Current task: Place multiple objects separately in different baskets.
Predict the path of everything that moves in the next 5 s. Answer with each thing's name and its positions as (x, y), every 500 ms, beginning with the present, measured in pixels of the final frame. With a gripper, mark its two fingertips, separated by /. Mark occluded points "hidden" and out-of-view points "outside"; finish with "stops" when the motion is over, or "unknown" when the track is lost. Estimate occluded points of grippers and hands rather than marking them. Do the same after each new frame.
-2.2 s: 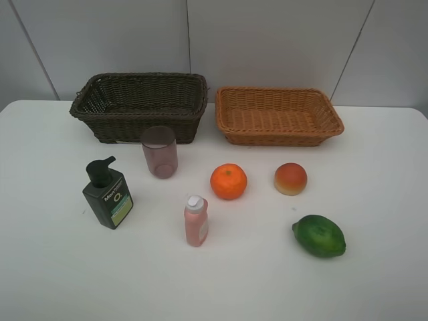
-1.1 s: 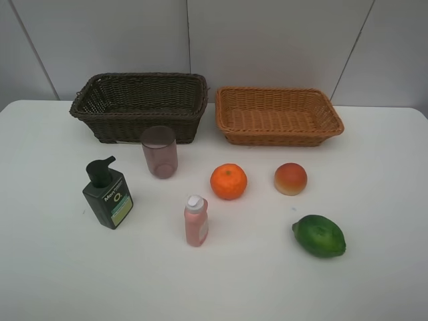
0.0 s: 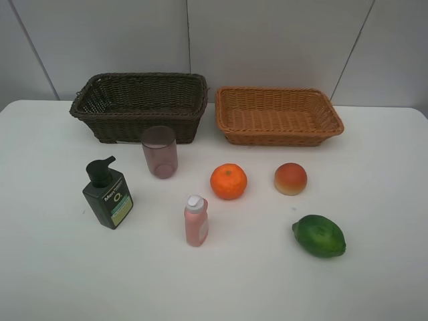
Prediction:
red-yellow peach: (290, 179) (290, 179) (290, 179) (290, 179) (290, 179) (290, 179) (290, 179) (292, 176) (302, 165) (309, 145) (299, 112)
black robot gripper: outside (350, 136)/(412, 142) (307, 154)/(362, 155) (273, 163)/(321, 163) (268, 163)/(315, 166) (270, 171)/(314, 172) (271, 179)/(309, 179) (275, 183)/(308, 181) (283, 174)/(319, 168) (289, 156)/(326, 149) (280, 122)/(317, 114)

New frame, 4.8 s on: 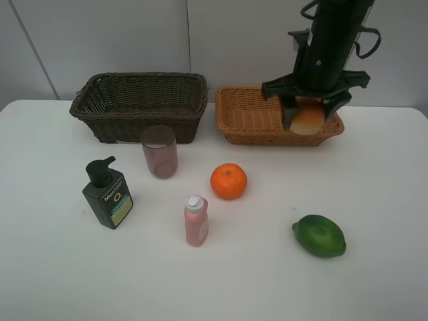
red-yellow peach: (307, 118) (283, 98) (258, 110) (252, 113) (251, 116) stops
black robot gripper: (286, 129)/(325, 121) (266, 108)/(299, 100) (242, 112)/(272, 107) (239, 115)/(269, 111) (240, 117)/(277, 112) (254, 127)/(294, 112) (285, 169)/(324, 142) (306, 216)/(336, 201) (308, 228)/(336, 216) (305, 240)/(333, 222) (302, 251)/(331, 228)

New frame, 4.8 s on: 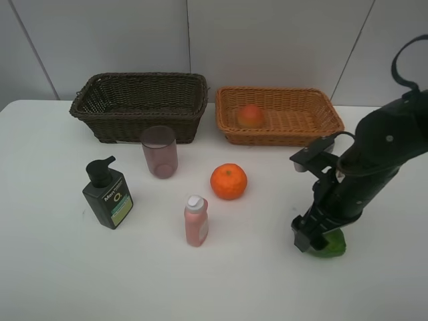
green lime: (319, 236) (320, 236) (320, 237) (322, 236) (319, 213) (296, 147) (286, 124) (280, 108) (276, 105) (276, 110) (277, 113)
black robot gripper: (302, 250)/(332, 227) (302, 253)/(330, 229) (302, 254)/(328, 229) (303, 253)/(329, 228) (298, 227)/(330, 205) (270, 157)/(316, 143) (263, 132)/(305, 122) (260, 113)/(298, 106) (259, 109)/(293, 103) (259, 115)/(297, 113) (264, 110)/(306, 108)

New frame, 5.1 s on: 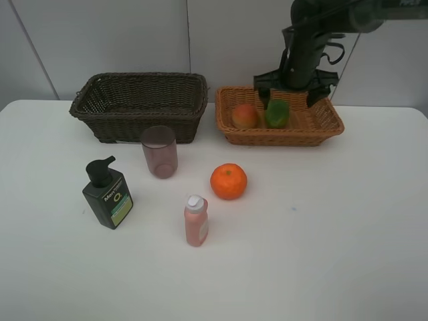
orange fruit: (229, 181) (229, 181) (229, 181) (229, 181) (229, 181) (229, 181) (229, 181) (229, 181) (230, 179) (232, 166) (234, 153)
black robot gripper: (265, 109)/(309, 106) (236, 119)/(285, 114) (203, 129)/(256, 124) (204, 144)/(255, 140) (205, 158)/(255, 155) (205, 173)/(254, 170) (204, 175)/(252, 173) (207, 186)/(252, 182) (209, 181)/(249, 177) (210, 171)/(252, 163) (212, 160)/(254, 149)

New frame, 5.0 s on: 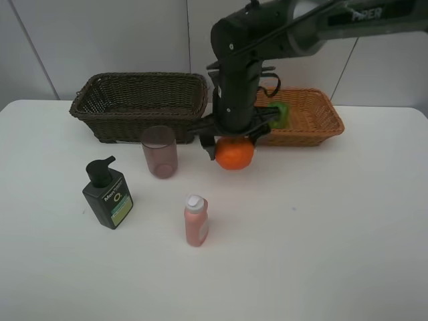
orange fruit: (234, 152) (263, 116) (298, 90) (305, 104) (303, 106) (298, 118) (317, 118) stops
black robot gripper: (212, 159)/(254, 148) (242, 122)/(282, 111) (277, 94)/(317, 87) (286, 108)/(324, 101) (284, 111)/(321, 103) (276, 108)/(315, 104) (272, 105)/(312, 98) (252, 99)/(295, 86) (332, 99)/(391, 92) outside outside

